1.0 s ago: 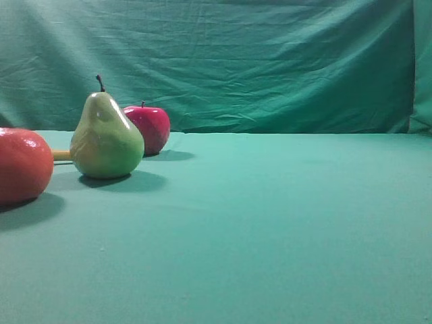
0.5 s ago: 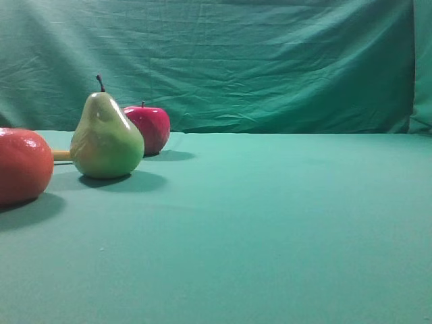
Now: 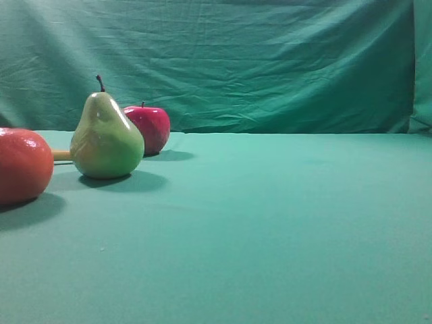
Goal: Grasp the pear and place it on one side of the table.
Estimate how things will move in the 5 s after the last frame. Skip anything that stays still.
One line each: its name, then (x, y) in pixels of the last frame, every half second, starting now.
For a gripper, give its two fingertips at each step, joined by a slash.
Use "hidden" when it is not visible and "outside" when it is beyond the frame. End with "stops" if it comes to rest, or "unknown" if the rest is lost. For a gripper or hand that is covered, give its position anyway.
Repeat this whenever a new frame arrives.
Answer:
green pear: (107, 138) (107, 138) (107, 138) (107, 138) (107, 138) (107, 138) (111, 136) (181, 120) (345, 111) (350, 135) (350, 136)
black robot gripper: outside outside outside outside outside outside (79, 146)/(144, 132) (155, 133)/(212, 119) (320, 122)/(377, 107) (322, 144)/(383, 132) (323, 29)/(381, 34)

